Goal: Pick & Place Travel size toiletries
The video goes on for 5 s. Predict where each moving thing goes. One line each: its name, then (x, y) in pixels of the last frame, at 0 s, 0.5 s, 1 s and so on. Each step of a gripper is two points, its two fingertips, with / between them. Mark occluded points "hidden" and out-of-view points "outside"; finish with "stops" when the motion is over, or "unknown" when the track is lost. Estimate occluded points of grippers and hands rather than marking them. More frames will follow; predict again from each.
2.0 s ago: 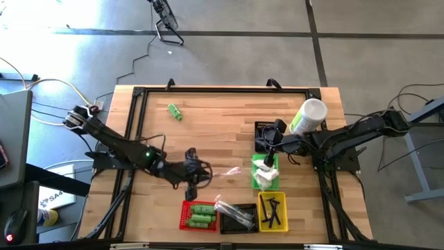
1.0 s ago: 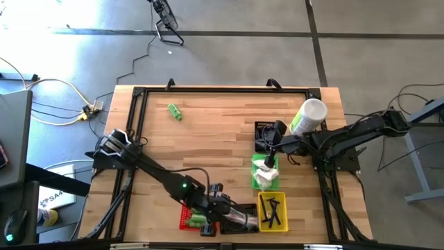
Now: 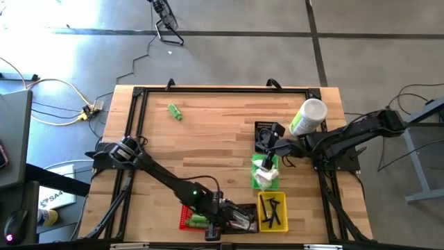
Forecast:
robot's left gripper: (224, 223)/(224, 225) (225, 224)/(225, 226) (226, 217)/(226, 224) (229, 213)/(229, 218) (234, 189)/(234, 189) (240, 190)/(240, 190) (241, 191)/(241, 192) (240, 181)/(240, 181) (221, 175)/(221, 175) (200, 169)/(200, 170) (186, 166)/(186, 166)
robot's right gripper: (255, 144)/(255, 144) (255, 144)/(255, 144) (255, 144)/(255, 144) (258, 147)/(258, 147) (264, 163)/(264, 163) (267, 172)/(267, 172) (267, 172)/(267, 172) (267, 172)/(267, 172) (267, 171)/(267, 171) (265, 163)/(265, 163) (257, 160)/(257, 160)

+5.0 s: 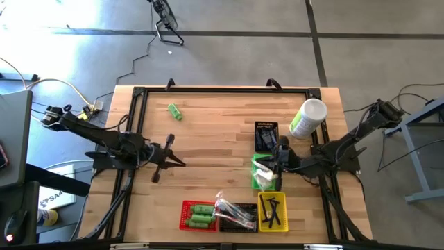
robot's right gripper: (257, 160)/(257, 160) (246, 182)/(246, 182) (252, 205)/(252, 205) (248, 218)/(248, 218) (249, 223)/(249, 223) (252, 220)/(252, 220) (251, 220)/(251, 220) (250, 198)/(250, 198) (249, 187)/(249, 187) (241, 168)/(241, 168) (242, 147)/(242, 147)

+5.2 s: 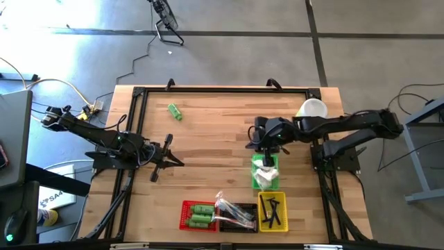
small green bottle: (175, 111) (175, 111) (175, 111) (175, 111) (175, 111) (175, 111) (175, 111) (175, 111) (175, 111) (177, 113) (183, 117)
robot's left gripper: (184, 165)/(184, 166) (184, 166)/(184, 166) (184, 166)/(184, 166) (185, 165)/(184, 165) (190, 140)/(191, 141) (191, 124)/(191, 124) (179, 108)/(180, 108) (164, 108)/(165, 108) (164, 106)/(165, 106) (170, 107)/(170, 107) (181, 114)/(181, 114)
robot's right gripper: (246, 147)/(246, 147) (260, 145)/(260, 145) (272, 143)/(272, 143) stops

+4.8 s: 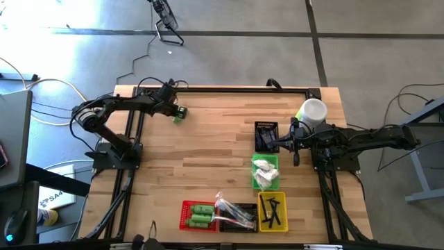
small green bottle: (179, 115) (188, 120) (196, 123) (197, 123) stops
robot's left gripper: (178, 111)/(178, 111) (186, 120)/(187, 120) (192, 122)/(192, 123) (188, 116)/(188, 116) (195, 116)/(195, 117) (198, 117)/(198, 117) (199, 114)/(200, 115) (197, 114)/(201, 120) (196, 114)/(201, 123) (198, 119)/(202, 130) (196, 123)/(201, 133)

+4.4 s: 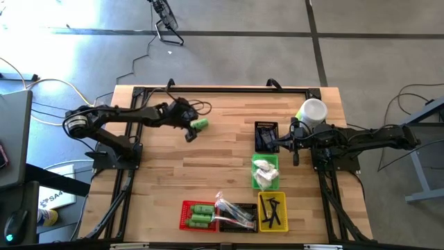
small green bottle: (199, 124) (200, 124) (200, 124) (201, 124) (201, 124) (201, 124) (201, 124) (201, 124) (200, 123) (199, 127) (196, 156)
robot's left gripper: (198, 119)/(202, 130) (197, 122)/(201, 133) (197, 121)/(202, 130) (197, 121)/(202, 130) (196, 121)/(201, 131) (197, 122)/(201, 131) (197, 123)/(201, 130) (198, 124)/(200, 129) (198, 123)/(201, 129) (196, 123)/(198, 128) (196, 148)/(196, 155)

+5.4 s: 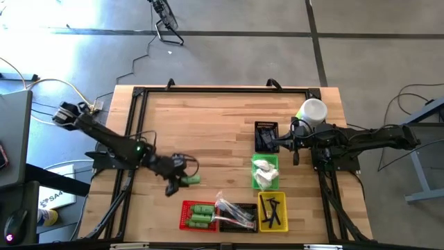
small green bottle: (190, 180) (198, 202) (200, 222) (199, 223) stops
robot's left gripper: (189, 178)/(189, 185) (196, 200)/(195, 208) (196, 220)/(196, 229) (196, 220)/(196, 229) (195, 216)/(194, 228) (199, 216)/(198, 219) (216, 192)/(215, 193) (228, 176)/(228, 177) (225, 166)/(225, 167) (213, 162)/(212, 162) (198, 154)/(198, 154)

